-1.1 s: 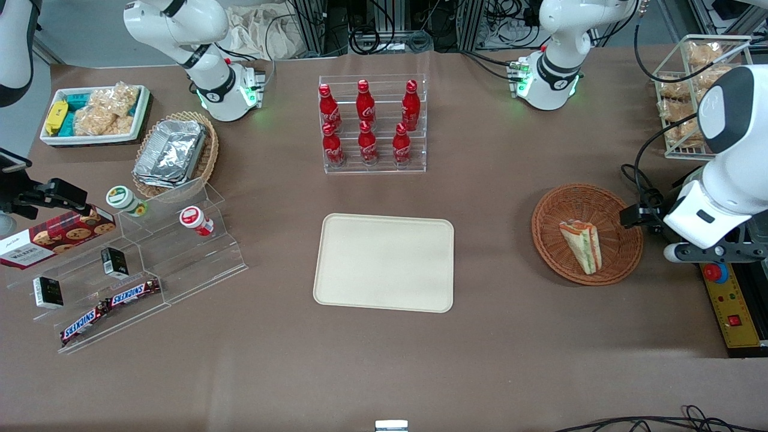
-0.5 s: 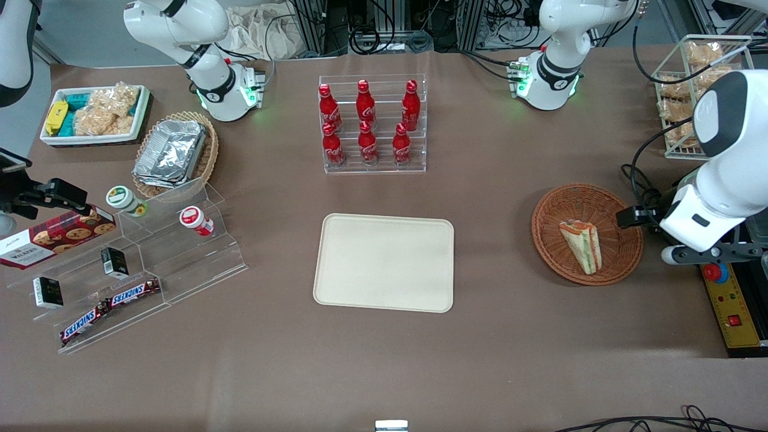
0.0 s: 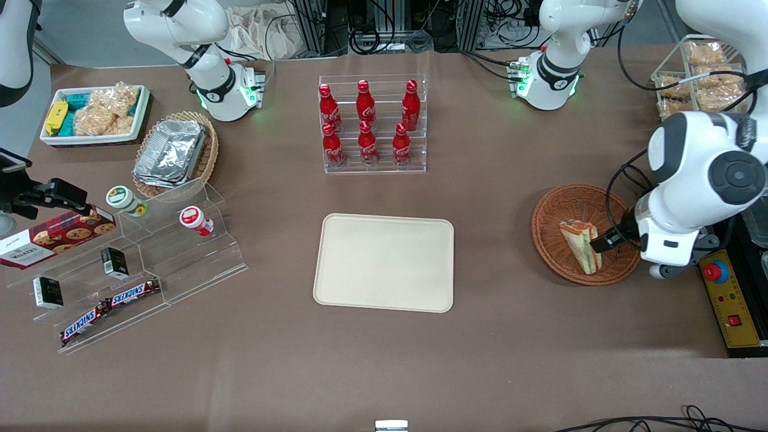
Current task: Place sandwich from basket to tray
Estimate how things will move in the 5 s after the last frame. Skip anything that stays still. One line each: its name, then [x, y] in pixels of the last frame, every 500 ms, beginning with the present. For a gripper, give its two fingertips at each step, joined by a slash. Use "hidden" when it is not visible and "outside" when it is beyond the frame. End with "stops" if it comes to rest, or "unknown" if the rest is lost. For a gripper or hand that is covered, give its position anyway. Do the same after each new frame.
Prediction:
wrapped triangular sandwich: [582, 245] [582, 245] [582, 245] [582, 245] [582, 244] [583, 239] [566, 234] hidden hidden [431, 275] [424, 278]
gripper: [600, 250]/[631, 229] [594, 255]/[617, 231] [587, 259]/[608, 236] [584, 258]/[604, 236] [585, 256]/[601, 236] [587, 245]/[592, 241] [583, 238]/[590, 235] [481, 232]/[487, 232] [440, 257]/[445, 257] [428, 270]/[433, 270] [417, 278]/[433, 275]

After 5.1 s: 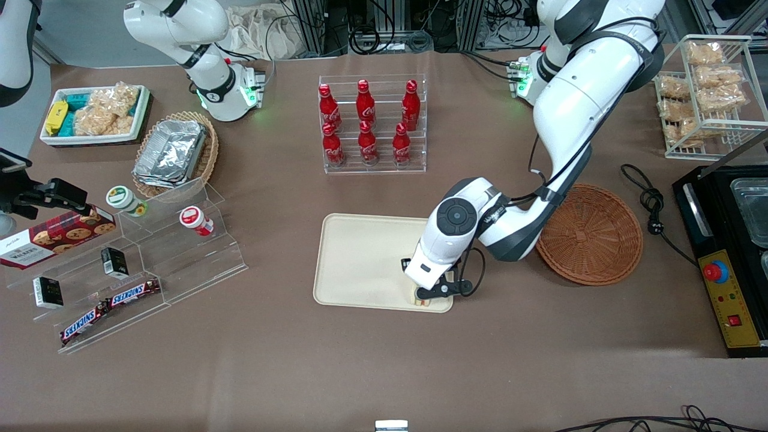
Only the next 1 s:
gripper: [415, 278]/[435, 274] [423, 276]/[449, 271] [493, 253]/[520, 244]

